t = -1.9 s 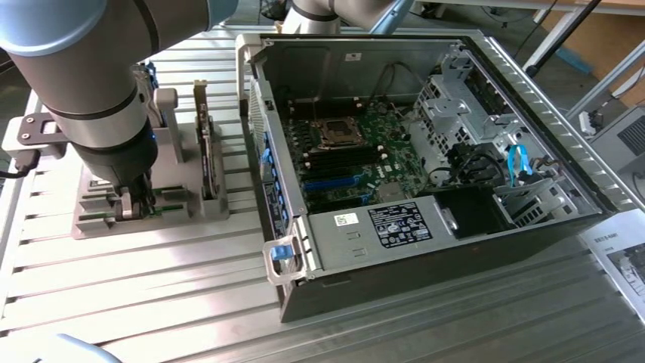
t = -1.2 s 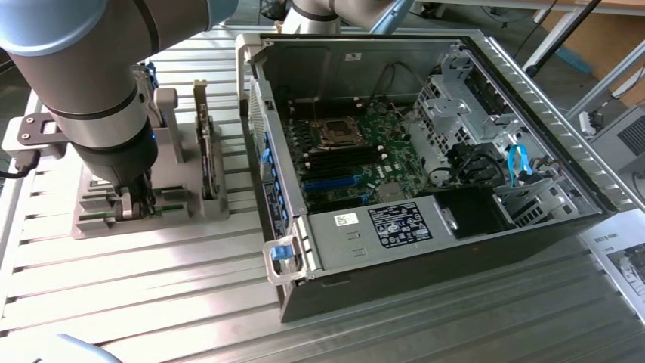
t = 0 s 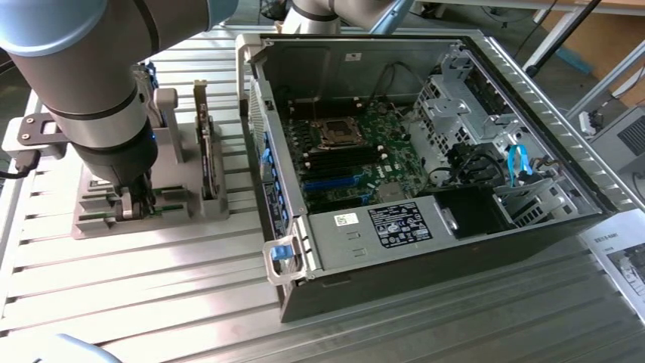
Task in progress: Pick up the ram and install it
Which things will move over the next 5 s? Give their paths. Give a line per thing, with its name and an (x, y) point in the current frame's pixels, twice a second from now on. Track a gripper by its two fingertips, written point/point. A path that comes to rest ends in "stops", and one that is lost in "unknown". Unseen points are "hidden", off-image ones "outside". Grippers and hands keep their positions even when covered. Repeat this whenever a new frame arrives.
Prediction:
green RAM stick: (132, 214) (132, 214) (132, 214) (132, 214) (132, 214) (132, 213) (131, 212) (130, 210) (128, 208) (127, 206) (126, 202)
black robot gripper: (147, 213)/(147, 209) (147, 212)/(147, 209) (147, 212)/(147, 209) (147, 212)/(147, 209) (147, 211)/(147, 208) (147, 211)/(147, 208) (146, 209)/(146, 206) (145, 207)/(145, 204) (143, 205)/(143, 202) (142, 203)/(142, 200) (141, 199)/(141, 196)

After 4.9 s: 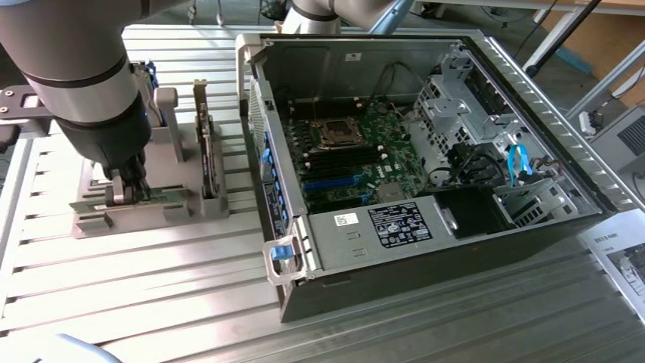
green RAM stick: (126, 203) (125, 200) (122, 196) (119, 191) (118, 189) (118, 187) (117, 185) (117, 183) (116, 180) (113, 176) (110, 170)
black robot gripper: (141, 200)/(141, 197) (140, 197)/(140, 194) (138, 193)/(138, 190) (136, 189)/(136, 186) (135, 187)/(135, 184) (135, 185)/(135, 182) (134, 183)/(134, 180) (134, 181)/(134, 178) (133, 178)/(133, 175) (130, 173)/(131, 170) (127, 168)/(128, 165)

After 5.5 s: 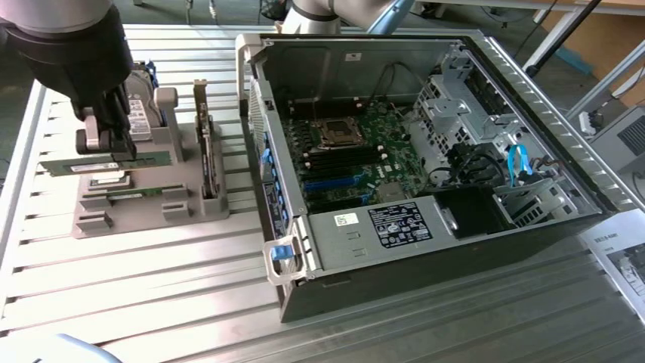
green RAM stick: (107, 163) (103, 157) (100, 151) (98, 145) (95, 140) (91, 135) (88, 130) (85, 125) (83, 122) (80, 118) (78, 114)
black robot gripper: (124, 161)/(125, 158) (121, 155)/(122, 152) (118, 148)/(119, 145) (116, 142)/(117, 139) (113, 137)/(114, 134) (111, 132)/(112, 129) (108, 126)/(109, 123) (105, 121)/(106, 118) (103, 117)/(104, 114) (101, 113)/(102, 109) (99, 109)/(100, 106)

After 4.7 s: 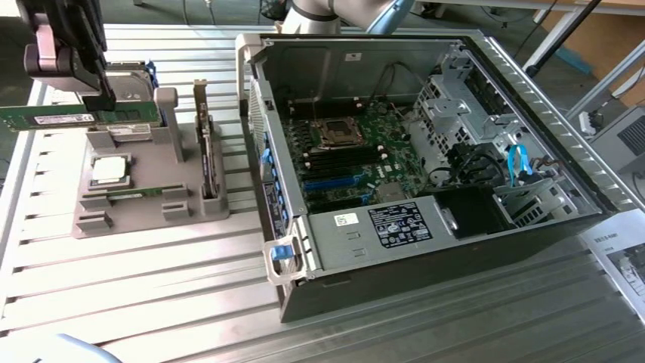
green RAM stick: (80, 116) (77, 112) (76, 110) (76, 110) (78, 110) (92, 109) (105, 107) (116, 106) (128, 106) (143, 105) (163, 104)
black robot gripper: (100, 111)/(101, 108) (98, 107)/(99, 104) (97, 105)/(98, 102) (97, 104)/(98, 101) (99, 104)/(100, 101) (114, 103)/(115, 100) (127, 103)/(128, 100) (139, 102)/(139, 99) (150, 102)/(151, 99) (165, 100)/(166, 97) (185, 99)/(186, 96)

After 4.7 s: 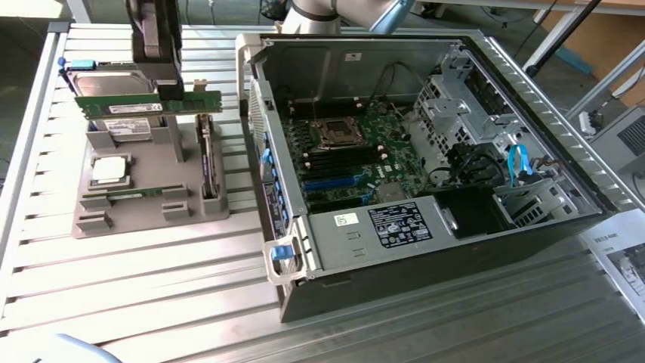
green RAM stick: (149, 105) (172, 104) (196, 102) (220, 101) (242, 100) (261, 100) (275, 99) (289, 98) (304, 98) (318, 97) (332, 97)
black robot gripper: (171, 100)/(172, 97) (195, 99)/(196, 96) (218, 98)/(219, 94) (242, 97)/(242, 94) (264, 96)/(264, 93) (283, 95)/(283, 92) (297, 94)/(297, 91) (311, 93)/(311, 90) (326, 93)/(325, 90) (340, 92)/(339, 89) (354, 92)/(352, 89)

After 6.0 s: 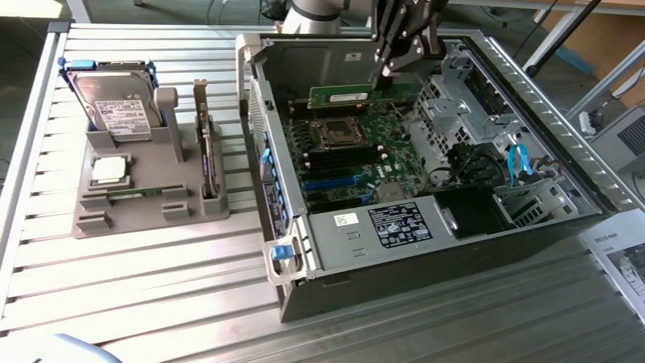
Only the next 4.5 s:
green RAM stick: (360, 96) (363, 97) (367, 98) (370, 99) (373, 101) (372, 105) stops
black robot gripper: (382, 91)/(380, 88) (385, 92)/(383, 89) (389, 93)/(387, 90) (392, 94)/(390, 91) (395, 96)/(393, 93) (393, 99)/(391, 96) stops

